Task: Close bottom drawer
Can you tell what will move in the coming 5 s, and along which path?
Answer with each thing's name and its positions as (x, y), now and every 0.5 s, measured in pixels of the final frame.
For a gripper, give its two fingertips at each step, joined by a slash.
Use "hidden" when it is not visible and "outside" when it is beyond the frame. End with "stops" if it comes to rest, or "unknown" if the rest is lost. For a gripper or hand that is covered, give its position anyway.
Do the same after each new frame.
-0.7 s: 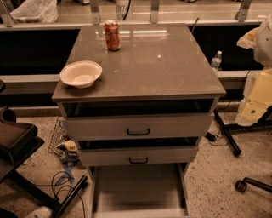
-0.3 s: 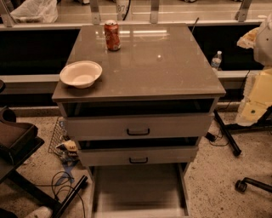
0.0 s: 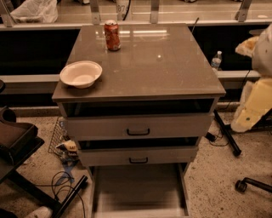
robot gripper with yellow fingers: (236, 50)/(235, 129) (221, 99)/(221, 168) (215, 125)/(209, 186) (213, 136)/(201, 193) (212, 139)/(199, 196) (210, 145)/(196, 201) (205, 161)/(194, 215) (197, 190)/(194, 216) outside outside outside

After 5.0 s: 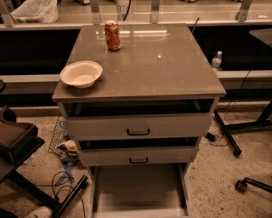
grey drawer with black handle: (139, 196) (139, 196) (139, 196) (139, 196) (139, 194) (139, 192) (139, 188) (139, 184) (139, 181) (139, 177) (139, 175)
robot gripper with yellow fingers: outside outside outside outside outside (168, 215)/(168, 216) (162, 208)/(162, 211) (155, 201)/(155, 204) (155, 197)/(155, 200) (154, 193)/(154, 196) (153, 188)/(153, 191)

